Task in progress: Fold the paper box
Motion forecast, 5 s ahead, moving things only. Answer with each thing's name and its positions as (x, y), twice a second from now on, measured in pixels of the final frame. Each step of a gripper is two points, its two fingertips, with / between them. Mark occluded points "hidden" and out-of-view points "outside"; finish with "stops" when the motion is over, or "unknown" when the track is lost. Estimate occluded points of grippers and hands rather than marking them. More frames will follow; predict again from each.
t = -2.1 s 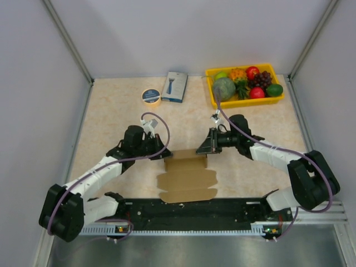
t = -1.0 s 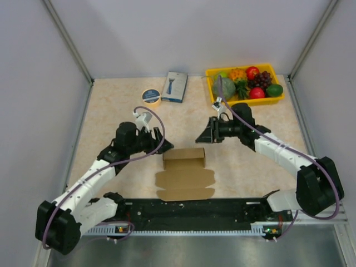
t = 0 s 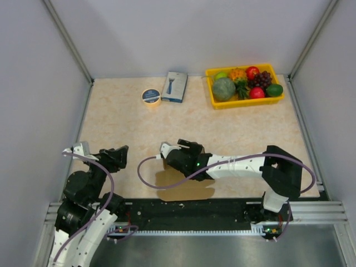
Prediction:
brown cardboard box: (185, 174) (175, 169) (177, 161) (192, 150) (188, 147) (188, 145) (188, 150) (185, 150) stops
robot's left gripper: (114, 148)/(126, 146) (114, 149)/(126, 146) (118, 143)/(133, 141) (147, 146)/(159, 146) (162, 157)/(172, 158) (166, 152)/(176, 155) (167, 147)/(168, 148) (170, 141)/(170, 141) (169, 140)/(169, 140) stops
robot's right gripper: (190, 155)/(194, 143) (190, 145)/(190, 145) (201, 145)/(201, 145) (212, 158)/(212, 158) (200, 162)/(207, 163) (201, 151)/(215, 153) (200, 126)/(210, 119) (202, 130)/(207, 121) (202, 131)/(208, 123) (199, 130)/(203, 125) (198, 131)/(203, 125)

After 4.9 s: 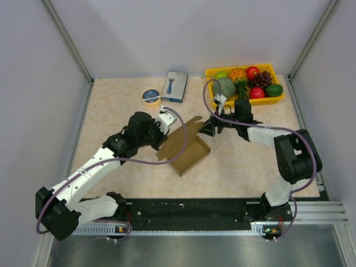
brown cardboard box: (184, 147) (185, 147) (184, 144) (185, 136) (186, 137) (186, 136) (187, 136) (188, 135) (187, 135) stops
robot's left gripper: (167, 138)/(167, 138) (169, 139)/(169, 139) (158, 129)/(166, 134) (138, 133)/(153, 134) (152, 132)/(162, 134) (159, 126)/(162, 126) (162, 129)/(163, 129) stops
robot's right gripper: (198, 131)/(202, 125) (198, 131)/(202, 124) (202, 132)/(203, 131) (206, 128)/(206, 128) (208, 129)/(208, 129) (208, 129)/(208, 129) (206, 129)/(206, 129) (212, 132)/(221, 128) (211, 122)/(214, 119) (208, 126)/(212, 121) (206, 126)/(206, 125)

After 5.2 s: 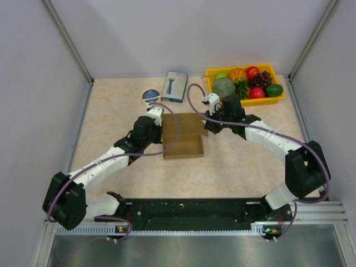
brown cardboard box: (184, 136) (181, 140) (181, 143) (183, 145) (185, 146) (187, 149) (189, 149) (185, 145) (184, 145) (184, 146) (185, 148)
robot's left gripper: (162, 132)/(162, 132) (161, 135)/(161, 135) (161, 138)/(161, 138) (163, 141)/(163, 141) (164, 142)/(164, 142) (167, 148)/(167, 148) (167, 147)/(167, 147) (165, 140)/(165, 140) (166, 141)/(166, 141) stops
robot's right gripper: (204, 127)/(204, 127) (202, 133)/(202, 133) (201, 138)/(201, 138) (203, 137)/(203, 137) (204, 138)/(204, 138) (206, 143)/(206, 143) (207, 143)/(207, 143) (202, 137)/(202, 137) (204, 138)/(204, 138) stops

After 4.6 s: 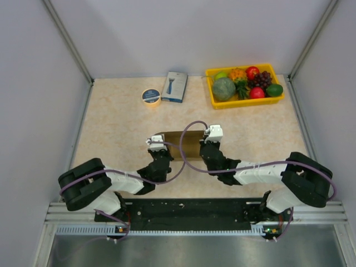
brown cardboard box: (184, 146) (185, 149) (186, 150) (187, 151) (189, 152) (187, 154) (187, 157) (186, 159) (187, 163) stops
robot's left gripper: (166, 142)/(166, 142) (166, 144)/(166, 144) (167, 145)/(167, 145) (168, 146)/(168, 146) (167, 150)/(169, 150) (163, 159)/(176, 160) (164, 173)/(175, 178) (166, 145)/(174, 146) (173, 163)/(177, 163) (175, 159)/(181, 160) (173, 162)/(180, 162)
robot's right gripper: (204, 138)/(204, 138) (205, 141)/(205, 141) (205, 145)/(214, 144) (194, 118)/(203, 119) (176, 140)/(180, 143) (175, 143)/(177, 144) (175, 145)/(178, 146) (176, 146)/(179, 147) (185, 161)/(186, 161) (188, 157)/(189, 157) (192, 162)/(194, 162)

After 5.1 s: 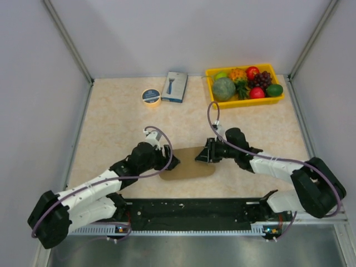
robot's left gripper: (168, 160)/(179, 161) (158, 160)/(173, 160) (158, 165)/(172, 166) (158, 168)/(175, 171) (164, 172)/(179, 174) (167, 175)/(178, 175) (170, 177)/(174, 177) stops
robot's right gripper: (195, 158)/(198, 158) (205, 155)/(214, 153) (204, 167)/(215, 163) (203, 171)/(216, 165) (200, 171)/(211, 169) (198, 172)/(206, 172) (203, 173)/(207, 174) (204, 170)/(208, 172) (207, 175)/(210, 177) (206, 172)/(210, 173) (205, 171)/(209, 171)

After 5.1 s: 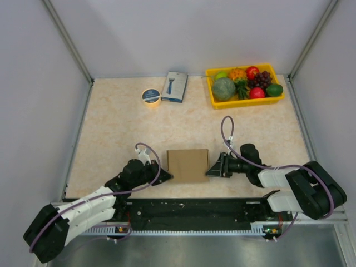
brown cardboard box: (189, 166) (187, 165) (186, 165) (185, 164) (185, 164) (187, 167) (183, 162) (181, 157) (181, 156) (180, 155) (174, 157)
robot's left gripper: (172, 176)/(172, 176) (171, 176)/(172, 176) (164, 177)/(173, 176) (155, 167)/(169, 166) (163, 160)/(172, 159) (167, 163)/(171, 162) (164, 159)/(174, 156) (151, 158)/(164, 153) (162, 158)/(173, 153) (165, 155)/(170, 151) (158, 161)/(163, 153)
robot's right gripper: (205, 173)/(208, 173) (205, 172)/(205, 172) (203, 173)/(205, 174) (204, 161)/(211, 161) (204, 162)/(210, 161) (205, 165)/(206, 165) (204, 164)/(205, 165) (201, 160)/(202, 161) (202, 161)/(202, 162) (202, 157)/(203, 159) (183, 172)/(192, 153)

